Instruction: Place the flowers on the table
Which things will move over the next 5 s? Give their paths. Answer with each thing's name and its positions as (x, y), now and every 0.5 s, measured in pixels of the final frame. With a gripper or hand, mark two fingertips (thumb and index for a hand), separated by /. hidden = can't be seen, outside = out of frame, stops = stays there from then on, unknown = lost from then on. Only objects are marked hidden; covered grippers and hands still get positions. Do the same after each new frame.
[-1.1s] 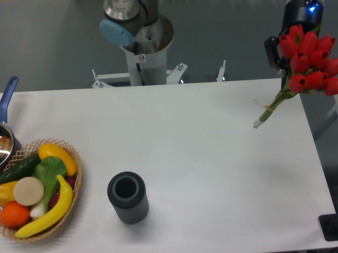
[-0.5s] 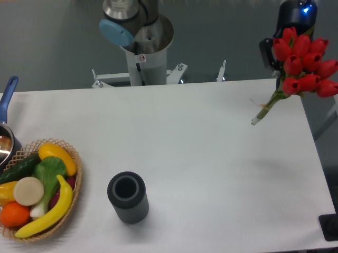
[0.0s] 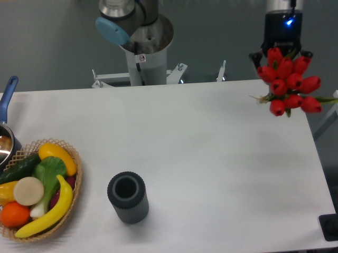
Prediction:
red tulip bouquet: (289, 84) (260, 112) (244, 133) (232, 148) (224, 159) (218, 166) stops
dark ribbed cylindrical vase: (128, 197) (128, 197) (127, 195) (123, 198) (117, 208) stops
human hand: outside outside outside (115, 225)/(146, 198) (111, 241)/(145, 210) outside outside outside outside outside outside
gripper: (285, 93)/(272, 93) (264, 107)/(253, 108) (251, 123)/(241, 122) (238, 144)/(229, 142) (235, 151)/(225, 148) (227, 150)/(213, 146) (251, 137)/(220, 134) (285, 95)/(251, 89) (289, 76)/(257, 64) (286, 77)/(254, 65) (293, 75)/(261, 64)

